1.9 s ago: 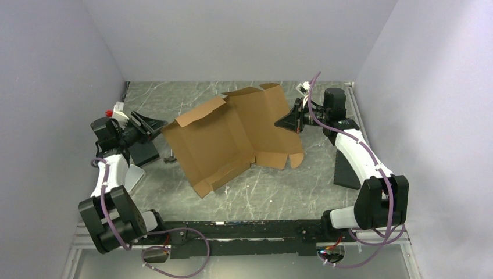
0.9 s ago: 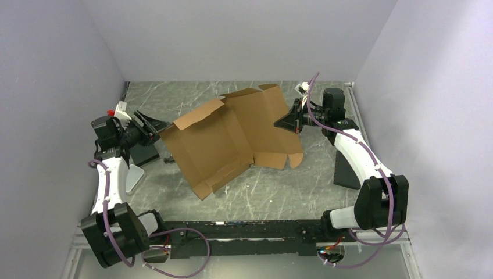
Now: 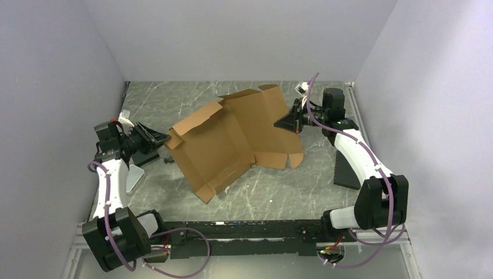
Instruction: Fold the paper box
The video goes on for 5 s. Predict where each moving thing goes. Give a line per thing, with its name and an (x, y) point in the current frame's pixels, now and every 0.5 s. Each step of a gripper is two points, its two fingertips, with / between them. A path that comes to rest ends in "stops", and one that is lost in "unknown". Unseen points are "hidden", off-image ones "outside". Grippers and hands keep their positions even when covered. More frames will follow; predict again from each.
robot's left gripper: (168, 139)/(169, 136) (143, 113)/(155, 105) (199, 83)/(206, 84) (220, 97)/(223, 99) (209, 92)/(218, 97) (208, 117)/(208, 117) (214, 130)/(214, 130) (211, 99)/(213, 99) (216, 102)/(217, 103) (220, 107)/(221, 107) (198, 126)/(204, 127)

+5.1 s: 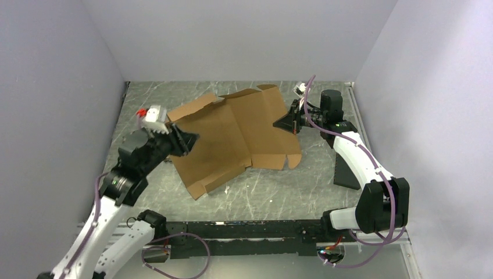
robot's left gripper: (190, 133)/(198, 133) (177, 170)/(194, 164) (168, 167)/(184, 158) (174, 157)/(178, 154) (186, 150)/(187, 150) (190, 149)/(194, 147) (176, 163)/(186, 157) (204, 169)/(210, 166) (225, 177)/(229, 176) (231, 187)/(236, 187) (217, 171)/(227, 171)

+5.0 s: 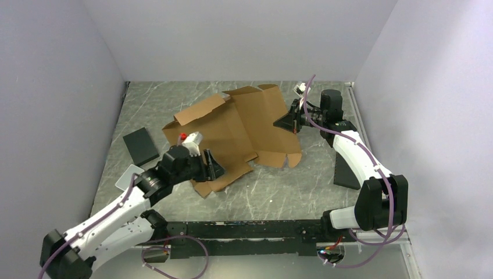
robot's left gripper: (216, 172)/(226, 171) (194, 200)/(205, 192) (202, 198)/(209, 191) (198, 190)/(199, 189) (197, 187)/(197, 187) (193, 185)/(193, 185) (192, 179)/(192, 179) (195, 179)/(195, 179) (197, 182)/(197, 182) (180, 188)/(191, 179) (159, 177)/(176, 166)

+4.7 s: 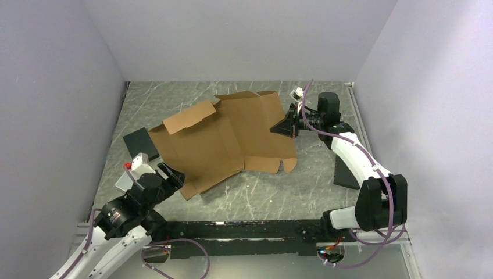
brown cardboard box: (223, 141) (223, 141) (223, 141) (225, 140) (227, 138) (229, 137) (232, 133) stops
robot's left gripper: (171, 183)/(185, 174) (158, 173)/(175, 162) (164, 176)/(185, 166) (174, 190)/(193, 180) (179, 197)/(194, 186) (184, 190)/(190, 185) (189, 183)/(189, 183) (191, 179)/(191, 179) (185, 175)/(185, 175) stops

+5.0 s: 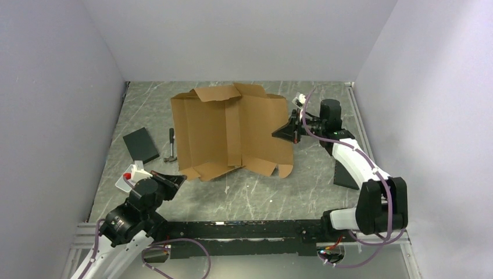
brown cardboard box: (231, 131) (224, 135) (219, 137) (218, 137) (217, 136) (217, 136) (219, 136) (224, 134) (229, 131) (233, 128) (237, 127)
robot's left gripper: (184, 175)/(184, 175) (190, 172)/(190, 172) (199, 170)/(199, 170) (178, 169)/(186, 162) (154, 155)/(175, 146) (142, 145)/(157, 133) (158, 135)/(159, 134) (171, 132)/(171, 132) (174, 131)/(174, 131) (184, 125)/(184, 125) (191, 125)/(191, 125)
robot's right gripper: (272, 134)/(272, 134) (268, 135)/(268, 135) (263, 140)/(263, 139) (265, 137)/(265, 137) (265, 137)/(265, 137) (265, 138)/(265, 137) (265, 138)/(265, 138) (264, 140)/(264, 140) (264, 139)/(264, 139) (269, 135)/(269, 135) (271, 140)/(271, 139)

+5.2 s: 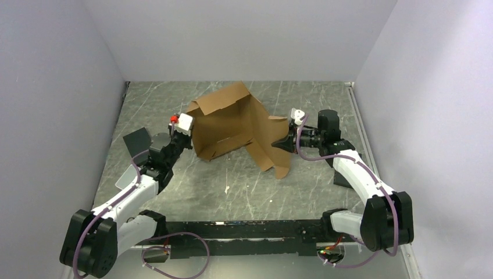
brown cardboard box: (239, 128) (243, 132) (246, 133) (246, 134) stops
robot's right gripper: (271, 144)/(272, 142) (278, 144)/(283, 127) (267, 126)/(270, 100) (237, 127)/(237, 105) (229, 119)/(228, 104) (230, 122)/(229, 106) (232, 122)/(230, 100) (229, 123)/(226, 101) (226, 118)/(225, 96) (227, 121)/(225, 98) (227, 116)/(226, 94)

